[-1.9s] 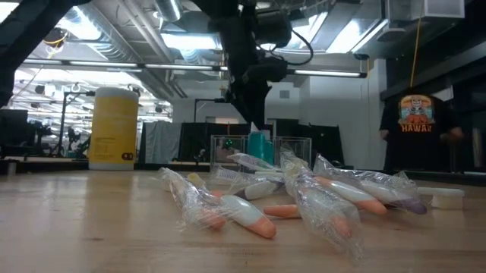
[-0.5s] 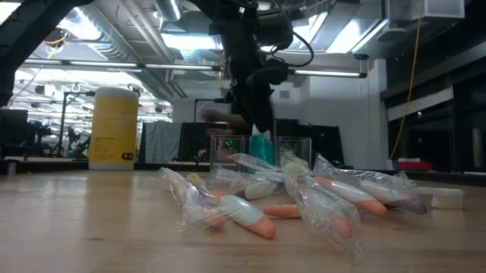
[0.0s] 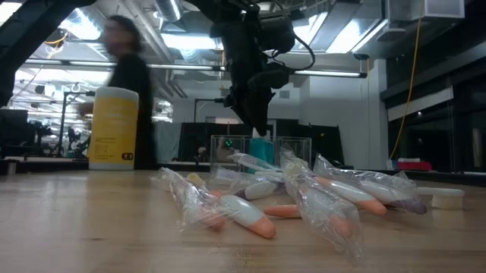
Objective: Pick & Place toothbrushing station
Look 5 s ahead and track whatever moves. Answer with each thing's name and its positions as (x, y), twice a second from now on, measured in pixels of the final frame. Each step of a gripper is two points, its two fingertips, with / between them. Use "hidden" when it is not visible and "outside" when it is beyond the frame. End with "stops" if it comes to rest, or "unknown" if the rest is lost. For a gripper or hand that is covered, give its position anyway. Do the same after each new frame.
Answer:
robot's left gripper: (258, 136)/(262, 135) (259, 137)/(263, 136) (258, 138)/(264, 137) (258, 136)/(264, 135) (259, 125)/(266, 123) (259, 125)/(266, 123) (255, 110)/(262, 108) (242, 36)/(247, 31) (203, 7)/outside (170, 33)/(171, 17) (129, 90)/(134, 75)

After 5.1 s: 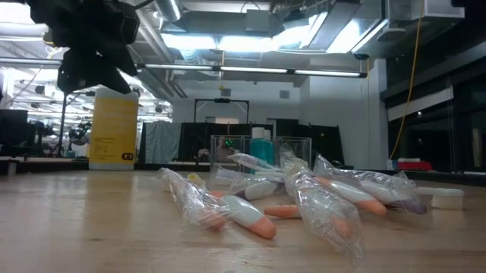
wrapped orange toothbrush: (320, 204) (320, 204) (320, 204) (320, 204) (320, 204) (320, 204) (320, 204) (320, 204) (320, 204) (322, 204) (290, 197)
orange and white toothbrush: (333, 189) (333, 189) (333, 189) (333, 189) (333, 189) (333, 189) (333, 189) (333, 189) (333, 189) (336, 189) (314, 188)
robot's left gripper: (129, 91)/(134, 77) (144, 67)/(148, 54) (143, 30)/(145, 13) outside outside outside outside outside outside outside outside
robot's right gripper: outside outside outside outside outside outside outside (443, 125)/(419, 136) (433, 166)/(410, 171) (466, 198)/(436, 200) (428, 188)/(423, 189)

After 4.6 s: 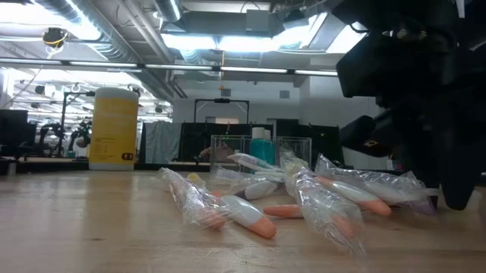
wrapped orange toothbrush: (322, 204) (282, 195) (242, 186) (218, 180) stops
orange and white toothbrush: (336, 190) (309, 188) (281, 185) (266, 184) stops
wrapped purple toothbrush: (375, 187) (363, 187) (351, 188) (343, 189) stops
robot's right gripper: (458, 199)/(431, 201) (431, 175)/(427, 176) outside outside outside outside outside outside outside outside outside

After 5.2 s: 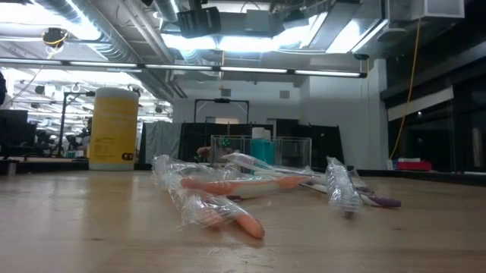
orange and white toothbrush: hidden hidden (209, 5) (216, 28) (224, 51) (226, 78) (221, 104) (220, 118) (220, 124) (222, 126) (225, 127)
robot's left gripper: outside outside (224, 5)/(224, 3) (256, 34)/(256, 32) (254, 54)/(255, 53) (224, 78)/(224, 78) (226, 110)/(226, 110) (224, 127)/(224, 127) (223, 131)/(224, 131) (225, 132)/(226, 131) (228, 130)/(230, 129)

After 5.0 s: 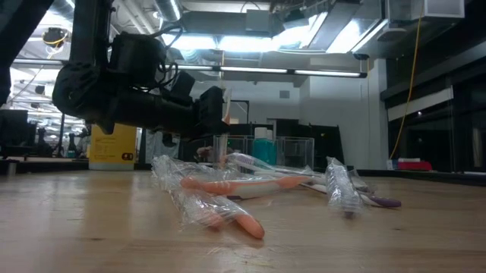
orange and white toothbrush: (225, 127) (238, 142) stops
wrapped orange toothbrush: (192, 199) (192, 199) (192, 199) (192, 199) (192, 199) (192, 199) (190, 199) (187, 199) (171, 193) (167, 192) (167, 192)
robot's left gripper: (228, 130)/(230, 129) (228, 130)/(231, 129) (234, 95)/(237, 93) (202, 103)/(201, 98) (158, 135)/(163, 126) (137, 163)/(146, 150) (169, 187)/(184, 168) (177, 180)/(177, 180) (195, 120)/(195, 120) (168, 134)/(171, 130) (160, 170)/(176, 154)

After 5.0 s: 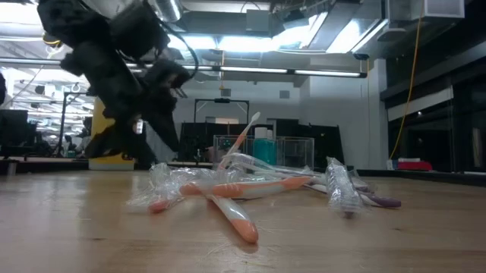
wrapped orange toothbrush: (167, 192) (167, 192) (167, 192) (188, 176) (208, 155) (220, 114) (217, 86) (226, 80) (235, 114) (237, 136) (236, 136)
orange and white toothbrush: (229, 209) (229, 209) (229, 209) (226, 209) (222, 209) stops
orange and white toothbrush: (273, 187) (273, 187) (273, 187) (273, 187) (273, 188) (277, 192) (282, 197) stops
robot's left gripper: (160, 170)/(176, 154) (178, 185)/(194, 169) (185, 183)/(195, 173) (193, 174)/(193, 174) (231, 106)/(231, 106) (227, 56)/(227, 56) (222, 33)/(222, 33) (225, 34)/(225, 34) (237, 64)/(237, 64) (231, 86)/(235, 73) (164, 112)/(172, 96)

